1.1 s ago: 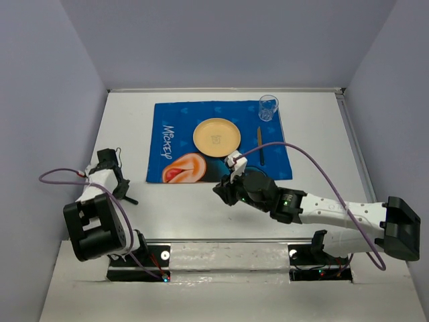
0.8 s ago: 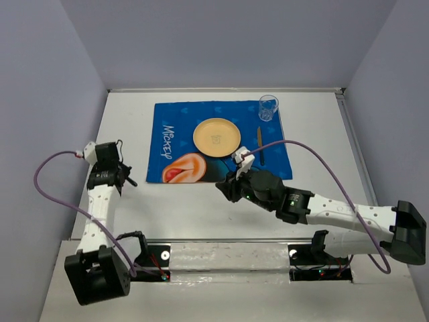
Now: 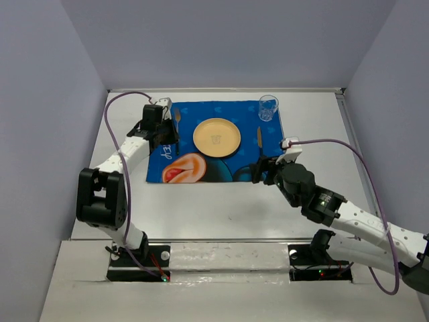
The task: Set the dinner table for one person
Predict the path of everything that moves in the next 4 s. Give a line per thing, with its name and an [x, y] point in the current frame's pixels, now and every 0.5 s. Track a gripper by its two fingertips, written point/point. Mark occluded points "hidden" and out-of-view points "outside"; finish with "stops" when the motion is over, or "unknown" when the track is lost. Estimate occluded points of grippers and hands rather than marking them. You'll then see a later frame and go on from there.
gold fork with dark handle: [177, 131] [173, 136] [170, 139] [173, 142] [174, 146] stops
robot's left gripper: [177, 138]/[178, 137] [175, 145]/[176, 145] [170, 141]/[171, 141] [172, 146]/[173, 146] [173, 150]/[174, 150] [173, 150]/[174, 150] [169, 150]/[180, 150] [154, 119]/[177, 116] [127, 129]/[153, 125]
robot's right gripper: [250, 163]/[269, 160] [261, 159]/[282, 158] [259, 162]/[279, 160] [258, 162]/[279, 160] [259, 162]/[280, 159] [259, 162]/[280, 159] [259, 162]/[280, 159] [266, 154]/[289, 154] [312, 136]/[335, 140]

